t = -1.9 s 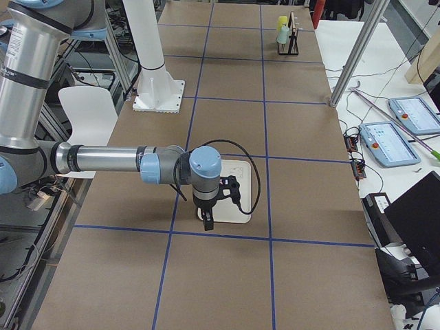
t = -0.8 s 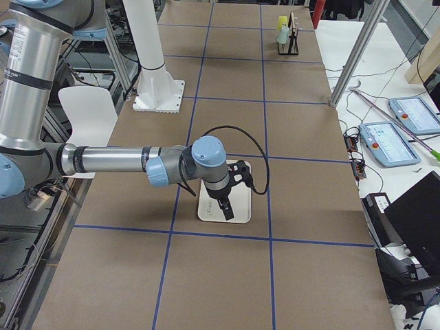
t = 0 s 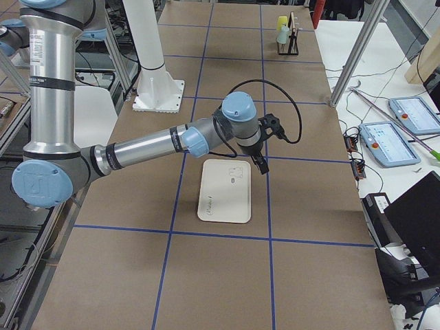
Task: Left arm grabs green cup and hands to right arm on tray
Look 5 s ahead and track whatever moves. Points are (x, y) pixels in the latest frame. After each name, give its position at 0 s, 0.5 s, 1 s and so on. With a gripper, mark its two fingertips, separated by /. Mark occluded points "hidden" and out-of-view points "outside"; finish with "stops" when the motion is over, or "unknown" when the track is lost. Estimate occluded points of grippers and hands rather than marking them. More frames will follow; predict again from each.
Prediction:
pale green cup: (283, 35) (283, 35) (283, 35) (283, 35) (283, 35) (283, 35) (283, 35) (283, 35) (284, 32) (286, 26) (283, 24)
robot's left gripper: outside outside/(269, 2) (282, 9)/(280, 16) (285, 21)/(283, 29) (287, 28)/(285, 36) (286, 29)/(283, 37) (286, 29)/(283, 37) (285, 30)/(282, 37) (284, 31)/(282, 37) (287, 24)/(284, 30) (285, 10)/(283, 15)
robot's right gripper: (251, 153)/(262, 172) (256, 138)/(266, 155) (258, 120)/(266, 137) (259, 115)/(266, 131) stops

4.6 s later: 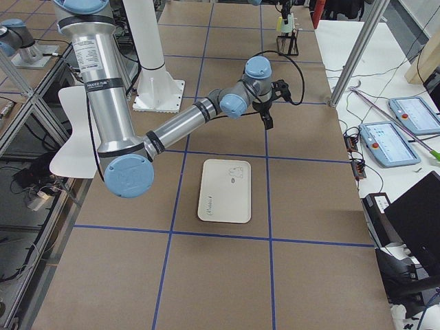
pale green cup: (287, 24) (282, 24) (278, 24) (271, 22) (256, 13) (244, 6) (233, 2) (230, 1) (228, 2) stops
robot's left gripper: (287, 21)/(285, 26) (284, 9)/(282, 14) (280, 17)/(280, 21) (271, 20)/(270, 21) (255, 12)/(255, 8) (243, 6)/outside (234, 2)/outside (230, 0)/outside (230, 4)/outside (227, 7)/outside (227, 7)/outside
robot's right gripper: (260, 112)/(268, 128) (260, 111)/(267, 127) (257, 91)/(264, 107) (253, 57)/(259, 75) (248, 38)/(253, 57) (236, 20)/(242, 39) (223, 5)/(230, 23) (220, 1)/(226, 17) outside/(226, 12) outside/(227, 8) outside/(228, 4)

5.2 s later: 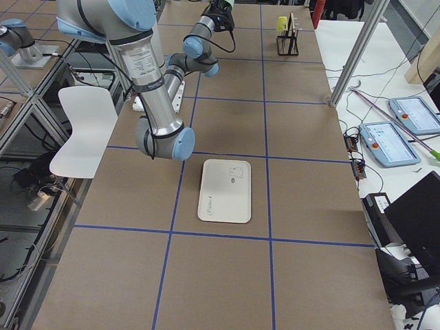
pale green cup: (226, 3) (227, 3) (228, 3) (232, 8) (236, 13) (241, 35) (247, 59) (252, 82) (247, 95) (242, 108) (236, 121)
robot's left gripper: (227, 7)/outside (227, 7)/outside (226, 8)/outside (227, 11)/outside (228, 12)/outside (230, 15)/outside (239, 28)/(238, 16) (250, 36)/(249, 32) (260, 27)/(258, 29) (258, 13)/(253, 18) outside/(246, 6)
robot's right gripper: outside/(229, 3) outside outside outside (234, 8)/(234, 9) (248, 24)/(248, 25) (256, 50)/(256, 51) (255, 77)/(255, 78) (246, 92)/(246, 92) (238, 105)/(239, 105) (235, 117)/(235, 118)

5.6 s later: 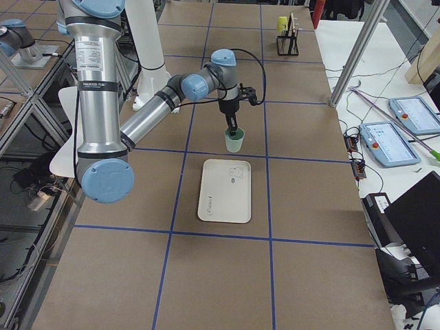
pale green cup: (234, 140) (234, 159) (234, 177) stops
robot's right gripper: (233, 135)/(233, 135) (235, 162)/(235, 162) (233, 171)/(233, 172) (231, 166)/(233, 172) (239, 156)/(245, 171) (240, 177)/(248, 196) (220, 212)/(226, 233) (213, 225)/(221, 246) (214, 221)/(221, 243) (213, 216)/(218, 239) (213, 216)/(217, 239)

